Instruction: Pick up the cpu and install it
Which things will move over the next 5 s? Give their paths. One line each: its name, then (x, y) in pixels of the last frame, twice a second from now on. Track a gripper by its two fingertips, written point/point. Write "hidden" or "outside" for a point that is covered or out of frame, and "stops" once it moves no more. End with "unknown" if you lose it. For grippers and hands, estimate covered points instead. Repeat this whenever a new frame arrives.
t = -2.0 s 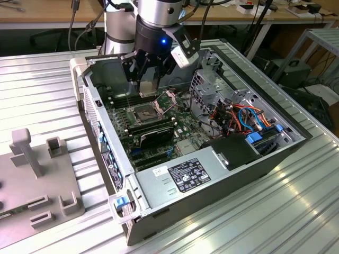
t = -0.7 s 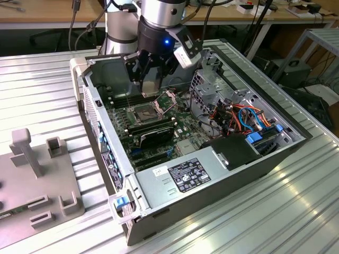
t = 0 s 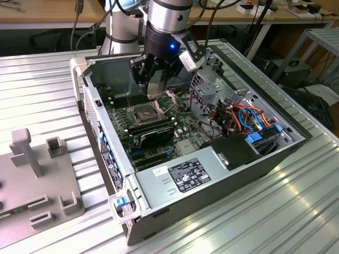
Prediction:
silver square cpu: (155, 91) (156, 93) (156, 95) (156, 95) (156, 96) stops
gripper: (161, 88)/(145, 92) (163, 91)/(148, 94) (162, 93)/(147, 97) (161, 94)/(147, 98) stops

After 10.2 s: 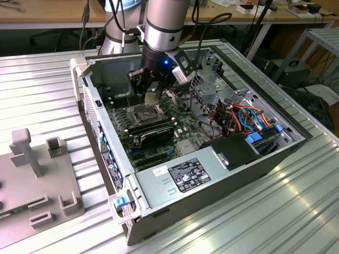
gripper: (158, 96)/(143, 100) (158, 97)/(143, 100) (158, 97)/(143, 99) (159, 98)/(144, 99) (159, 98)/(144, 98) (160, 99)/(144, 98) (160, 100)/(145, 97) stops

